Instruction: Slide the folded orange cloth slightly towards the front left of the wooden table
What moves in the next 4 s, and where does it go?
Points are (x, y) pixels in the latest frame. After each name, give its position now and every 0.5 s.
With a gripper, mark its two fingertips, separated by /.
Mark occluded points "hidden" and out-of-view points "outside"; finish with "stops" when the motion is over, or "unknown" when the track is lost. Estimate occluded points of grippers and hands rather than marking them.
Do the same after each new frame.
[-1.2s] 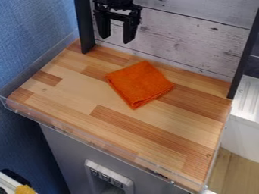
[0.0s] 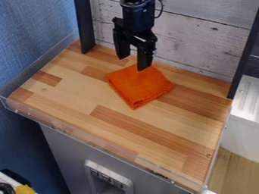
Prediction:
folded orange cloth: (139, 84) (139, 84) (139, 84) (139, 84) (139, 84) (138, 85) (133, 89) (129, 91) (126, 94)
black robot gripper: (125, 58)/(143, 69) (136, 64)/(147, 71) (142, 75)/(145, 77) (143, 86)/(146, 87) (144, 94)/(147, 95) (143, 97)/(146, 98) (140, 97)/(147, 99) (138, 93)/(153, 98) (136, 89)/(159, 96)

